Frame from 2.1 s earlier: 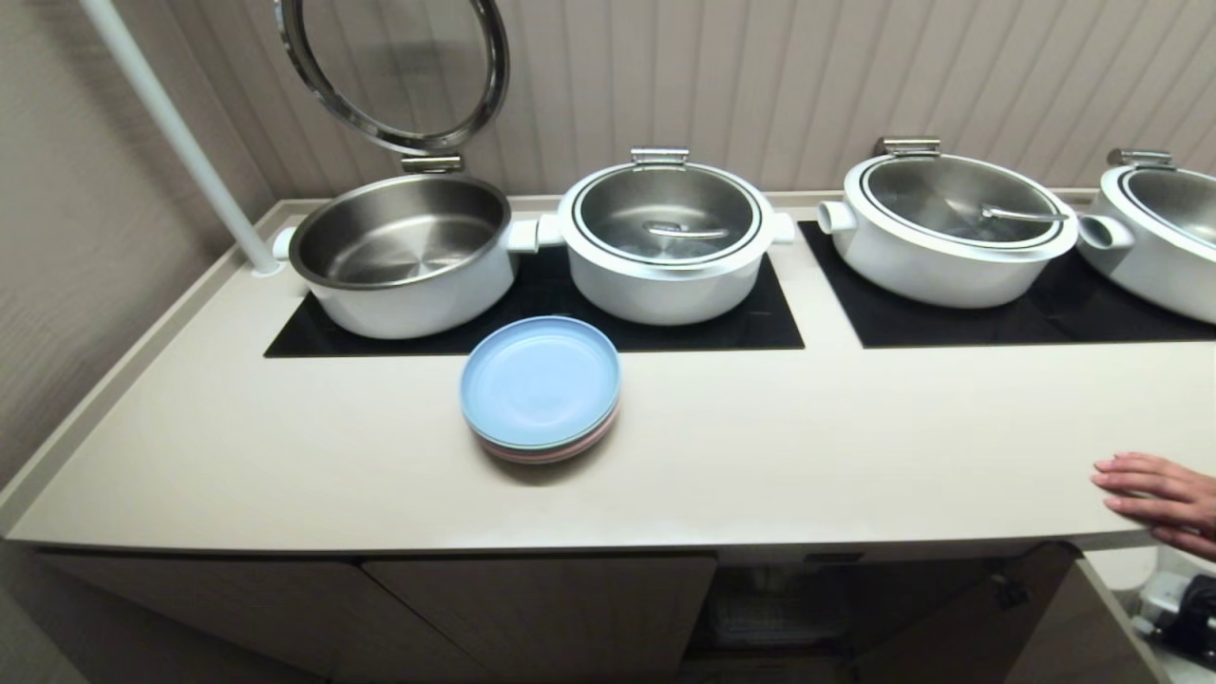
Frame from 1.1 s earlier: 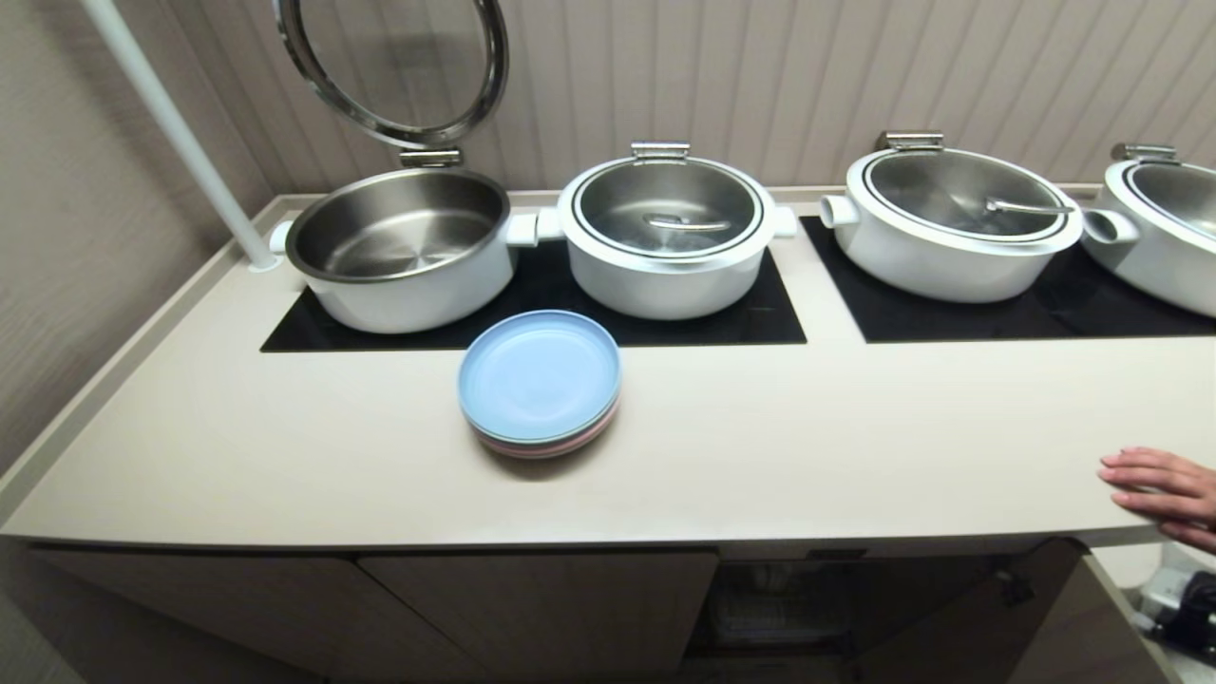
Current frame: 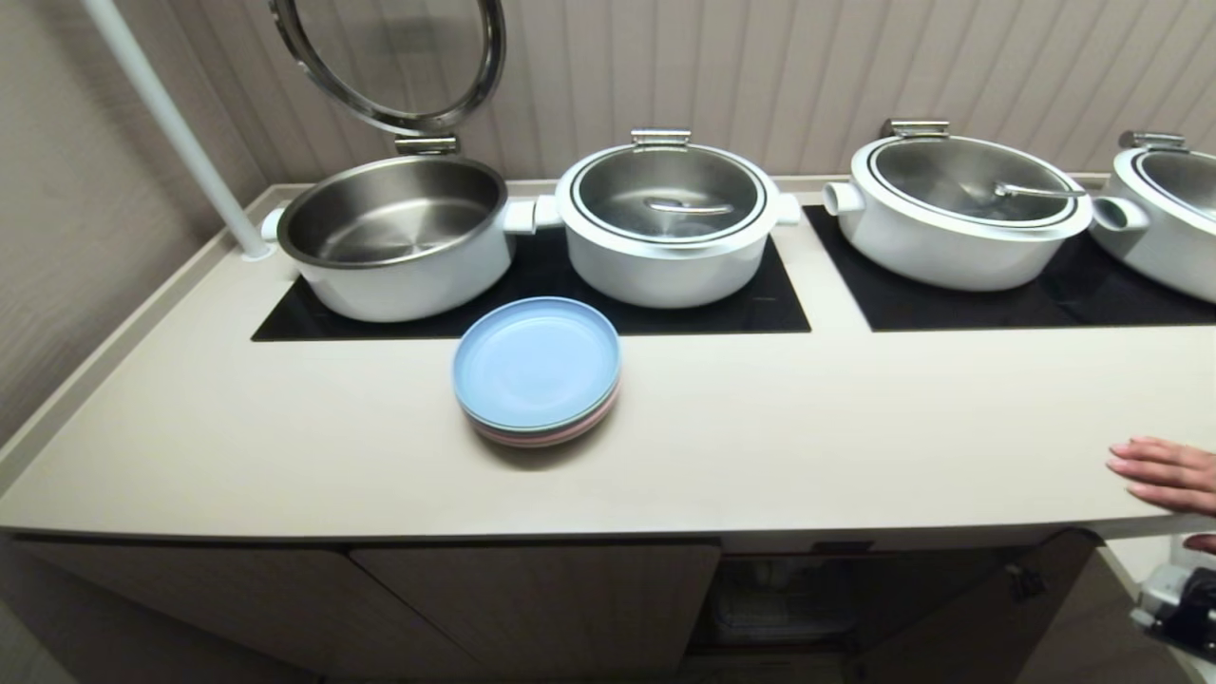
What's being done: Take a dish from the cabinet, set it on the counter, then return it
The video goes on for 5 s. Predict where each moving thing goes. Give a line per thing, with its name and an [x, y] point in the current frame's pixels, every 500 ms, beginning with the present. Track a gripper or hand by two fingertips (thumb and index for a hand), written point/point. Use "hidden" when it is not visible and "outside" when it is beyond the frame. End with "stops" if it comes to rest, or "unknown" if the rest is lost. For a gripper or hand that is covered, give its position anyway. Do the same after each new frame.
human hand: [1186, 543]/[1127, 488] [1183, 516]/[1135, 480] [1201, 502]/[1152, 467] [1214, 485]/[1177, 450] [1214, 467]/[1203, 433] outside outside outside outside outside outside

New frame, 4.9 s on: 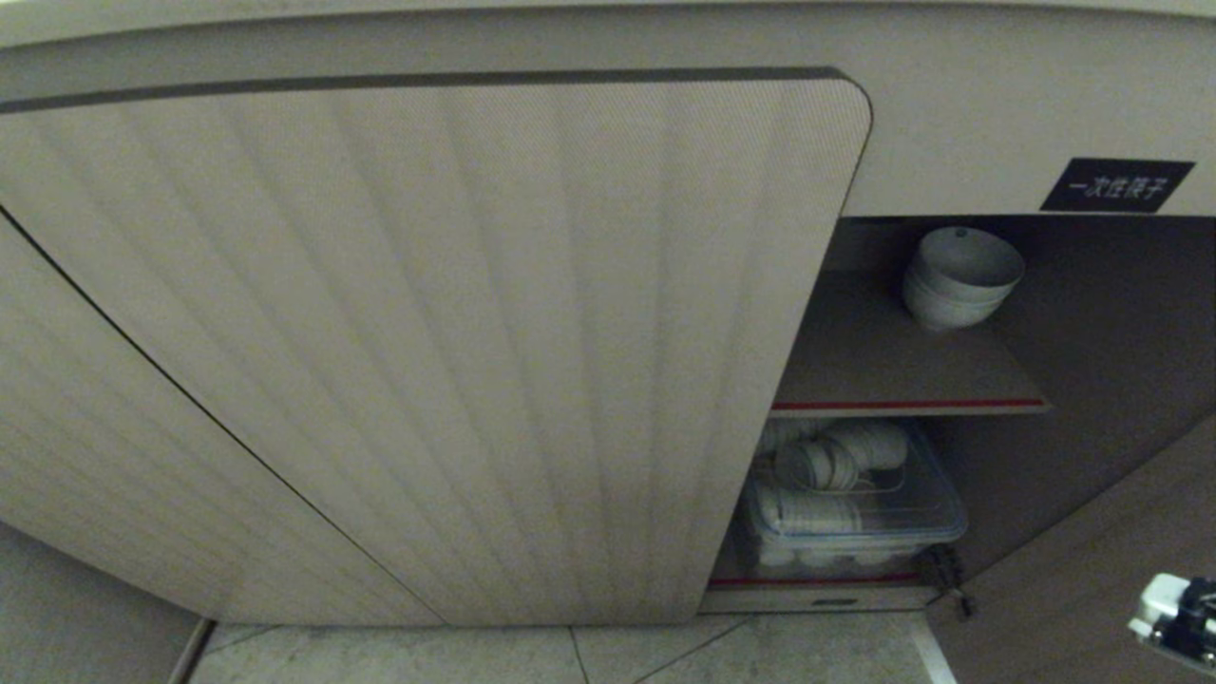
white bowl: hidden hidden hidden [1003, 682] [973, 648] [916, 584] [876, 530] [874, 499] [890, 484] [905, 473] [915, 455]
robot's right gripper: outside outside outside outside [1021, 673]/[1029, 671] [952, 599]/[961, 600] [907, 546]/[916, 549] [911, 521]/[919, 525] [929, 514]/[938, 518] [945, 501]/[953, 505] [956, 487]/[965, 493]

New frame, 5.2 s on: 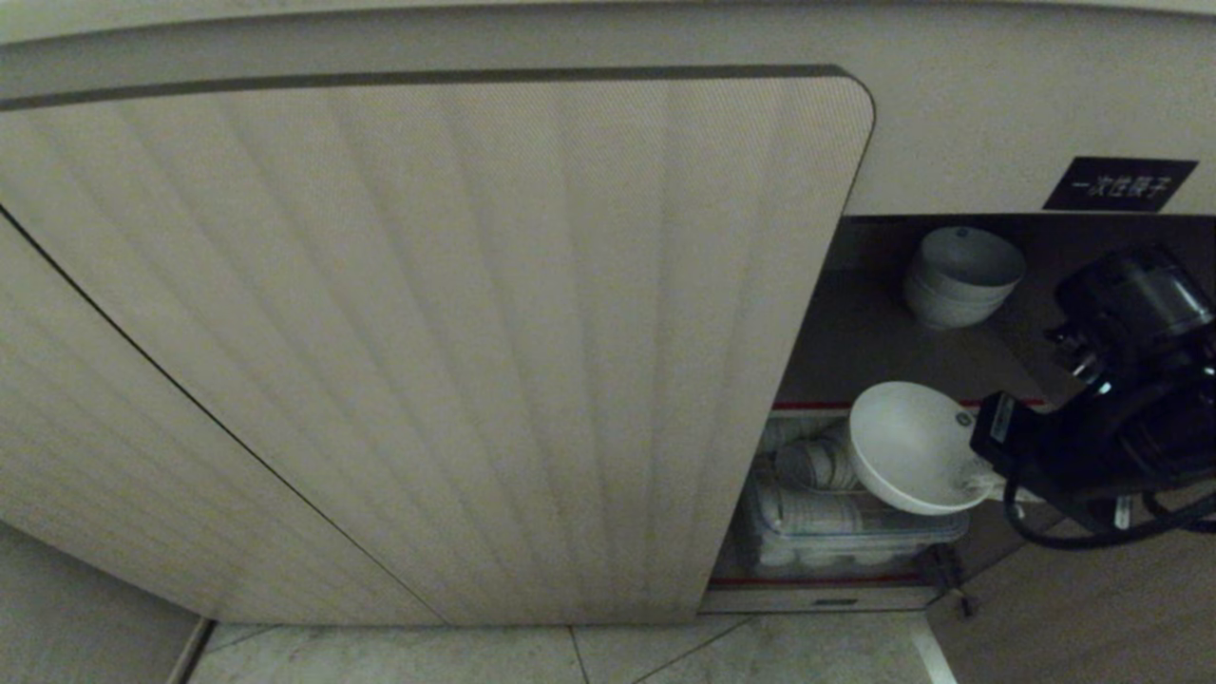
white bowl: [920, 448] [911, 420] [897, 395] [880, 378] [867, 370] [862, 371] [861, 366] [859, 361] [852, 354] [846, 348] [839, 339]
robot's right gripper: [958, 480]/[966, 485] [948, 453]/[957, 459] [931, 428]/[939, 433] [911, 413]/[918, 419] [890, 405]/[896, 412] [889, 411]/[895, 417] [885, 409]/[890, 415] [882, 396]/[887, 402] [880, 390]/[885, 397] [869, 379]/[873, 385] [856, 371]/[860, 378]

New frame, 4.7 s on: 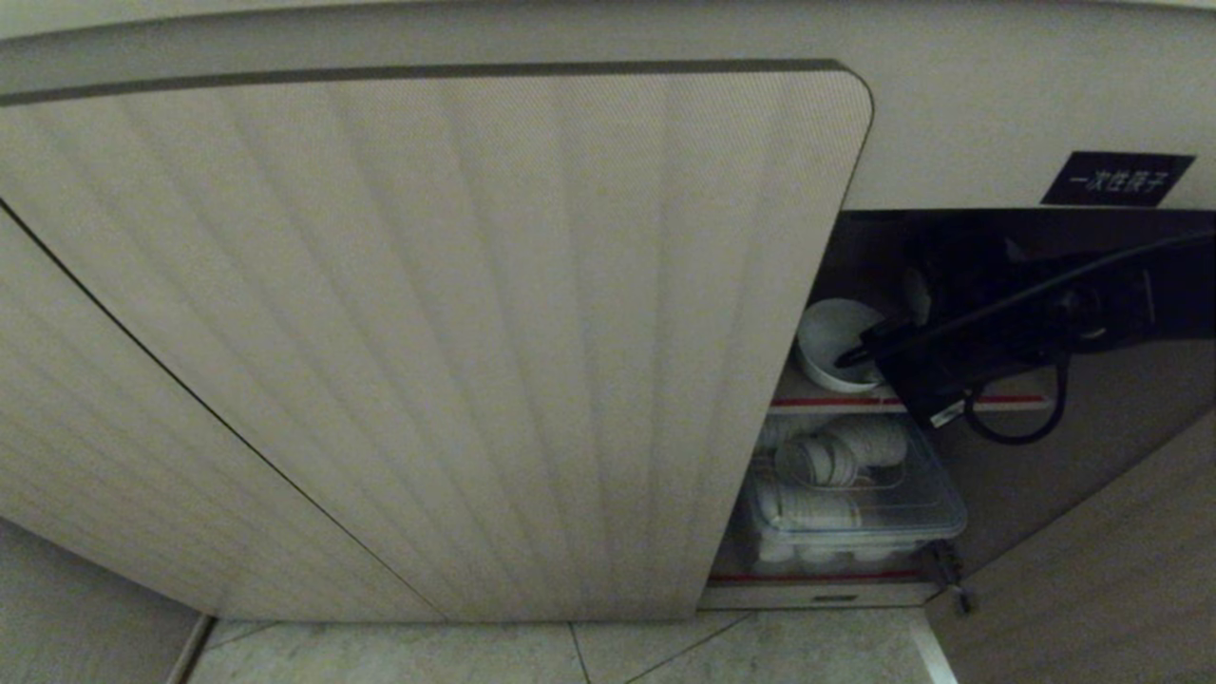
robot's right gripper: [865, 380]/[870, 386] [853, 369]/[856, 375] [852, 368]/[856, 374] [850, 370]/[854, 376] [850, 371]/[854, 377] [839, 356]/[862, 393] [832, 345]/[868, 402] [831, 343]/[875, 406] [833, 344]/[885, 406] [832, 343]/[889, 407] [834, 343]/[899, 404]

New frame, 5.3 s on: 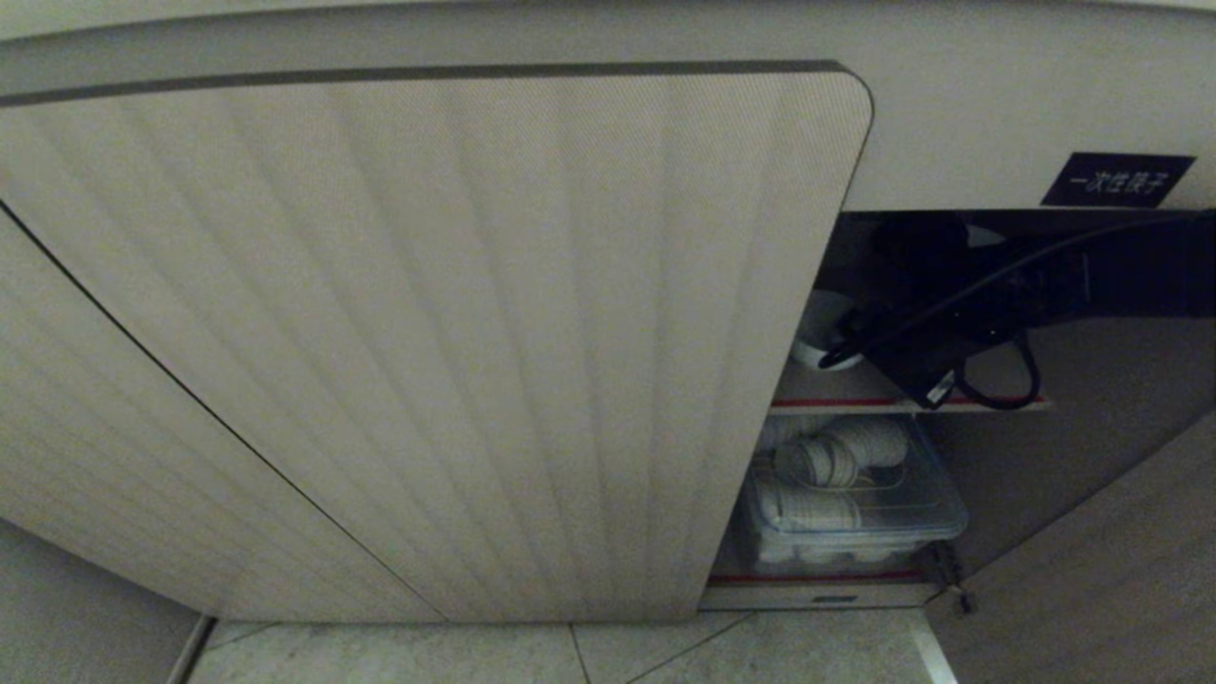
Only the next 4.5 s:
robot's right gripper: [834, 341]/[902, 398] [832, 330]/[903, 381] [831, 326]/[905, 372] [829, 317]/[907, 355] [830, 311]/[908, 345] [828, 300]/[907, 330] [828, 298]/[909, 322] [827, 298]/[908, 319] [821, 293]/[902, 312] [837, 299]/[887, 310]

